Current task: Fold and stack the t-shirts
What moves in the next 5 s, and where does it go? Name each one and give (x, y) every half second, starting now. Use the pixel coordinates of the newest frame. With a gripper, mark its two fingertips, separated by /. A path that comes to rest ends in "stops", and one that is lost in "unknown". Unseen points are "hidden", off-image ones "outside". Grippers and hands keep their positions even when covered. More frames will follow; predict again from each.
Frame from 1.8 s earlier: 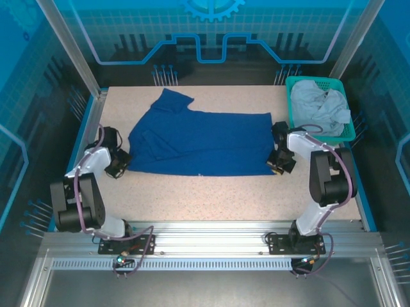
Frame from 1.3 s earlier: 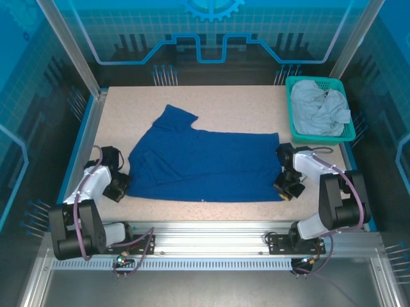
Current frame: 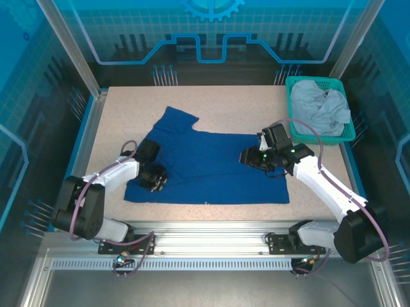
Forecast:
blue t-shirt: (202, 164) (202, 164) (202, 164) (201, 164) (197, 165) (193, 165) (190, 167) stops
robot's left gripper: (161, 187)/(163, 184) (170, 169)/(170, 168) (185, 157)/(186, 157) (181, 158)/(193, 156) (152, 175)/(157, 171) (141, 178)/(144, 175) (129, 166)/(136, 159) (165, 114)/(172, 106) (169, 98)/(176, 91) (162, 104)/(169, 97) (161, 109)/(168, 104)
robot's right gripper: (242, 160)/(252, 163) (245, 160)/(253, 163) (249, 159)/(257, 163) (252, 164)/(260, 168) (269, 180)/(274, 184) (261, 187)/(266, 190) (259, 172)/(268, 177) (265, 137)/(273, 141) (265, 143)/(270, 146) (267, 144)/(267, 145) (266, 145)/(266, 145)

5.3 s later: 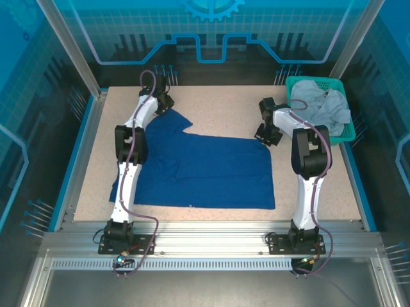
blue t-shirt: (190, 167) (190, 167) (191, 168) (192, 168) (192, 171) (192, 176) (192, 181) stops
robot's left gripper: (162, 111)/(168, 107) (165, 111)/(165, 111) (160, 105)/(160, 105) (151, 119)/(152, 119) (134, 138)/(135, 137) (122, 165)/(122, 164) (118, 175)/(118, 175) (117, 188)/(117, 187) (115, 196)/(121, 189) (116, 171)/(123, 161) (124, 167)/(127, 163)
robot's right gripper: (266, 145)/(266, 145) (265, 145)/(265, 145) (265, 142)/(265, 142) (266, 139)/(266, 139) (268, 147)/(268, 147) (274, 157)/(274, 157) (274, 165)/(274, 165) (275, 172)/(279, 173) (275, 170)/(283, 173) (264, 171)/(270, 173) (249, 165)/(253, 167)

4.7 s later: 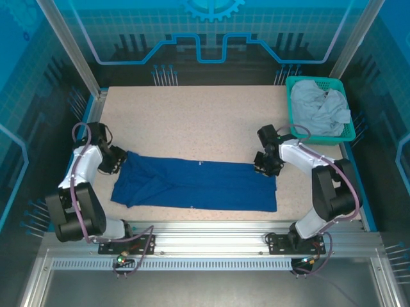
blue t-shirt: (193, 184) (193, 184) (198, 181) (208, 175) (218, 169) stops
robot's left gripper: (119, 167)/(123, 162) (126, 175)/(132, 169) (140, 175)/(144, 171) (163, 175)/(166, 172) (151, 169)/(156, 163) (155, 167)/(160, 163) (156, 165)/(159, 163) (156, 163)/(156, 163) (153, 167)/(153, 167) (153, 171)/(154, 171) (151, 160)/(151, 160)
robot's right gripper: (258, 171)/(263, 173) (243, 163)/(248, 164) (243, 170)/(248, 172) (256, 157)/(259, 158) (257, 147)/(263, 149) (248, 153)/(255, 155) stops

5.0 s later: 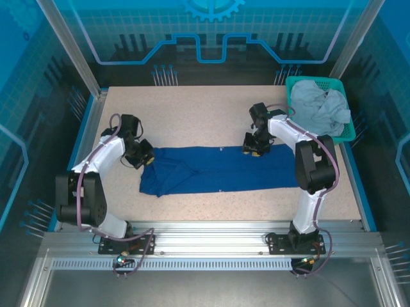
robot's left gripper: (151, 161)/(151, 160) (151, 153)/(152, 153) (152, 151)/(152, 150) (148, 153)/(153, 149) (169, 150)/(177, 146) (178, 157)/(184, 153) (179, 158)/(184, 156) (182, 159)/(183, 159) (185, 169)/(186, 169) (189, 179)/(190, 178) (188, 182)/(193, 177)
robot's right gripper: (246, 153)/(252, 155) (246, 153)/(252, 155) (246, 153)/(252, 155) (247, 156)/(253, 158) (224, 152)/(232, 153) (224, 153)/(232, 154) (225, 153)/(233, 154) (226, 153)/(233, 154) (227, 152)/(234, 153) (228, 156)/(235, 157) (228, 156)/(235, 157)

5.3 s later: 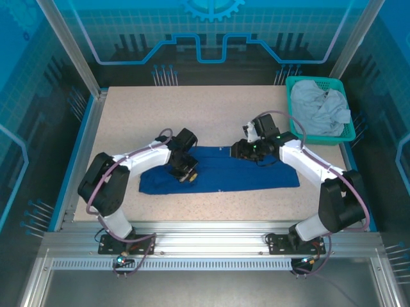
blue t-shirt: (218, 169) (218, 169) (218, 169) (218, 167) (217, 166) (220, 157) (217, 158) (218, 158) (219, 156) (217, 153) (217, 153)
robot's left gripper: (193, 179)/(193, 179) (187, 165)/(189, 162) (163, 161)/(163, 161) (163, 153)/(164, 152) (172, 159)/(173, 157) (187, 127)/(189, 123) (197, 107)/(200, 102) (191, 142)/(193, 139) (204, 123)/(205, 121) (205, 119)/(208, 114) (193, 165)/(200, 159)
robot's right gripper: (232, 155)/(239, 156) (245, 153)/(252, 156) (245, 154)/(252, 157) (254, 158)/(261, 161) (268, 159)/(275, 161) (253, 180)/(261, 183) (226, 168)/(234, 172) (219, 146)/(225, 148) (225, 148)/(230, 151) (225, 146)/(231, 150) (238, 157)/(247, 162)

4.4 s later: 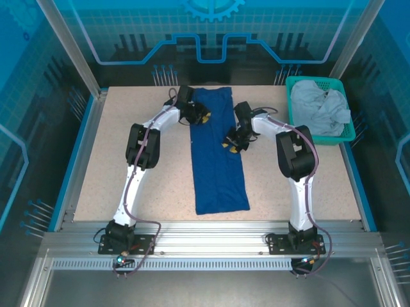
blue t-shirt: (217, 153) (217, 153) (217, 153) (217, 153) (217, 153) (217, 153) (216, 154) (215, 155) (215, 155) (214, 148) (213, 141)
robot's left gripper: (206, 119)/(209, 116) (194, 132)/(200, 126) (188, 219)/(196, 212) (191, 220)/(198, 213) (195, 209)/(203, 202) (194, 213)/(200, 208) (197, 213)/(198, 211) (202, 206)/(202, 206) (192, 213)/(193, 213) (192, 207)/(193, 207) (193, 170)/(193, 170)
robot's right gripper: (225, 147)/(230, 151) (233, 142)/(242, 147) (248, 201)/(259, 205) (249, 207)/(260, 212) (247, 207)/(257, 211) (246, 206)/(255, 209) (243, 205)/(253, 209) (245, 204)/(246, 204) (245, 210)/(245, 210) (244, 206)/(244, 206) (236, 167)/(236, 167)

